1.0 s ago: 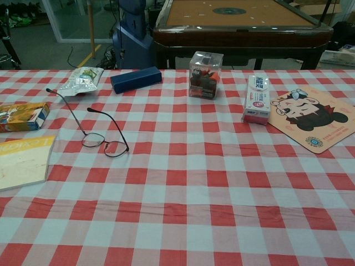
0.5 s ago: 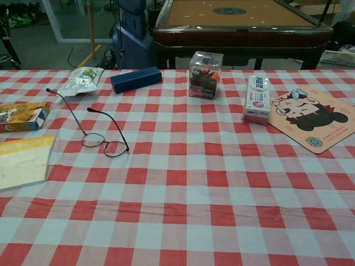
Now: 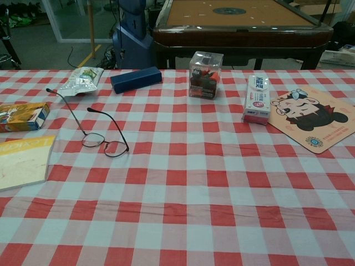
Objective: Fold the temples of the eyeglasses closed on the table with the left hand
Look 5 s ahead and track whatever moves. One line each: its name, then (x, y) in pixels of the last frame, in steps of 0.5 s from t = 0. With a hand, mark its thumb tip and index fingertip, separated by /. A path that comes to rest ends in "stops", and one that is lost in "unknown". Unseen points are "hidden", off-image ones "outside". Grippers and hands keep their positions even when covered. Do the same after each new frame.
dark thin-framed eyeglasses: (93, 127) (93, 127) (94, 126) (99, 130) (101, 136) (101, 138) stops
left robot hand: outside (18, 130)/(42, 93) (38, 133)/(62, 99) (59, 140)/(82, 109) (66, 157)/(92, 125) (68, 166)/(95, 135) (59, 172)/(89, 139) (59, 174)/(88, 142) (58, 157)/(90, 121) (79, 171)/(121, 131) (83, 150)/(118, 111)

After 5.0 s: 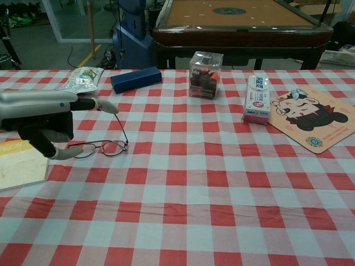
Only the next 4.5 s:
dark thin-framed eyeglasses: (101, 139) (100, 137) (99, 138) (97, 142) (93, 145) (92, 147) stops
left robot hand: (83, 150)/(118, 111) (80, 144)/(110, 105) (72, 151)/(103, 111) (59, 162)/(90, 126) (50, 173)/(81, 139) (49, 178)/(79, 144) (54, 171)/(83, 138) (57, 172)/(85, 138) (57, 164)/(84, 131) (0, 104)/(16, 68)

